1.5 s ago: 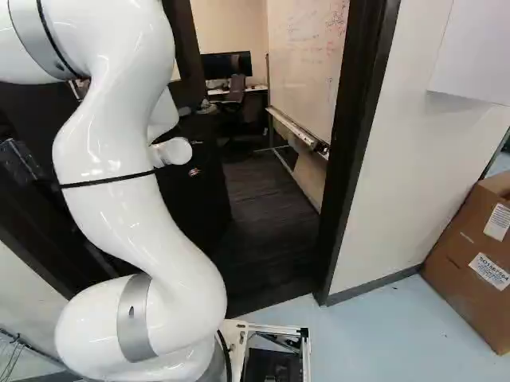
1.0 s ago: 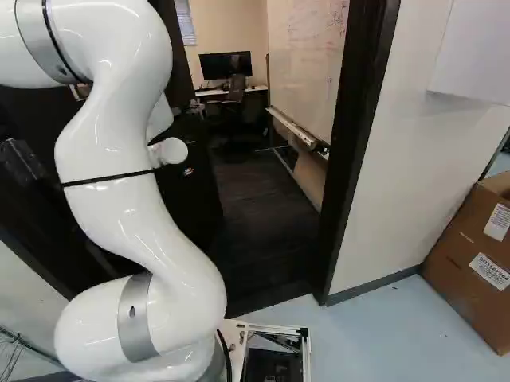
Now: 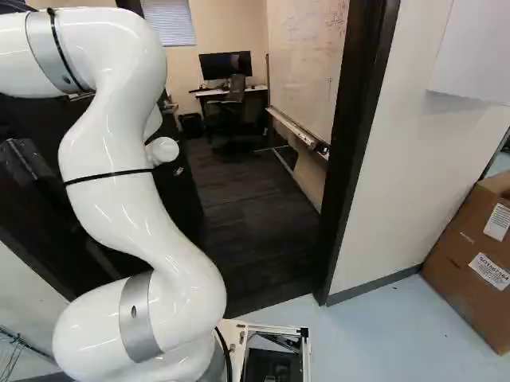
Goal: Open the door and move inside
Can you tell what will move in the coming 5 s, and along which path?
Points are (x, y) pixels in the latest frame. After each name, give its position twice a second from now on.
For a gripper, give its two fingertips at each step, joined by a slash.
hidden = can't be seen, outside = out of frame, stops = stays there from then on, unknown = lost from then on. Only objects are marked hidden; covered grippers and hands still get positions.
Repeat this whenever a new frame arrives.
dark brown door: (115, 138) (107, 140) (100, 142) (92, 146) (87, 148) (83, 150) stops
black robot gripper: (175, 108)/(163, 106) (162, 110)/(150, 108) (149, 112)/(137, 110) (136, 115)/(125, 112) (129, 116)/(118, 114) (129, 116)/(118, 114) (136, 116)/(125, 113) (146, 117)/(135, 114) (157, 120)/(146, 118) (170, 126)/(159, 123) (185, 132)/(174, 129)

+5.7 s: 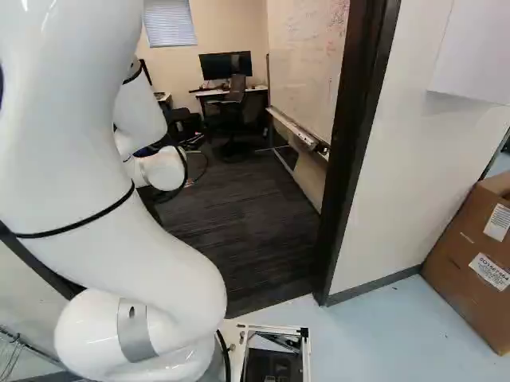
dark brown door: (81, 152) (81, 152) (81, 152) (81, 152) (81, 152) (81, 152) (81, 152) (80, 154) (78, 157) (74, 163) (69, 171)
black robot gripper: (202, 137)/(196, 133) (209, 140)/(203, 135) (223, 148)/(218, 143) (240, 164)/(234, 158) (253, 177)/(247, 170) (256, 181)/(250, 174) (259, 185)/(254, 178) stops

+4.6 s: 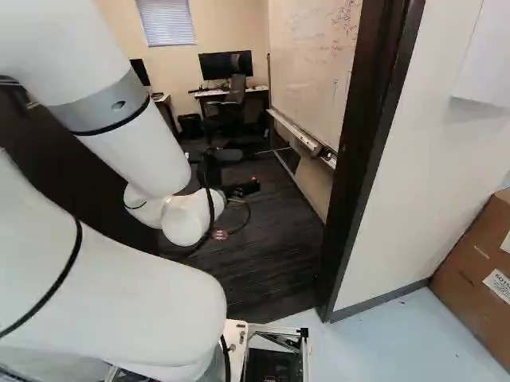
dark brown door: (73, 165) (68, 173) (63, 180) (59, 187) (60, 192) (63, 197) (71, 202) (74, 208) (70, 213) (63, 219) (57, 225)

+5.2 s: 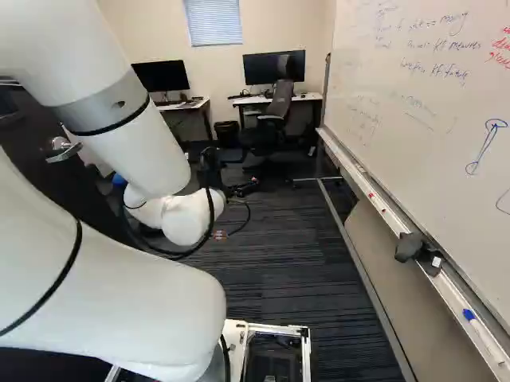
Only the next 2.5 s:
dark brown door: (54, 228) (45, 247) (38, 271) (35, 310) (33, 345) (30, 363)

